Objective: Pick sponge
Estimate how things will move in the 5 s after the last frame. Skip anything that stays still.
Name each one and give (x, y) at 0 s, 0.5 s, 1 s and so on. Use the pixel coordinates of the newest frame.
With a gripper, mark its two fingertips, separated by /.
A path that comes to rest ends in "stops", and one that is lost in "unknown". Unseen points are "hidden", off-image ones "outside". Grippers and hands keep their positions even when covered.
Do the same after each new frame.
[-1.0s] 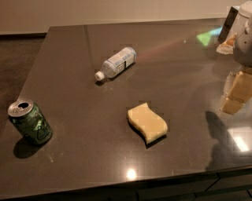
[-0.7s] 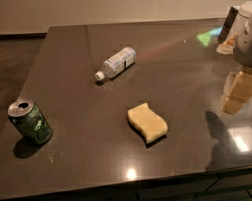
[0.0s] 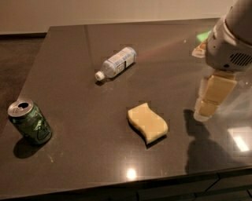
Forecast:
yellow sponge: (147, 123) (147, 123) (147, 123) (147, 123) (147, 123) (147, 123) (148, 119) (150, 114) (152, 109) (153, 93) (153, 77)
robot gripper: (200, 119)/(193, 54) (178, 127)/(172, 63) (163, 135)/(157, 74) (159, 144)/(152, 85) (157, 151)/(150, 93) (155, 149)/(148, 100) (155, 142)/(150, 102) (157, 131)/(152, 102) (159, 121)/(154, 101) (161, 105)/(156, 85) (163, 89)/(157, 69)

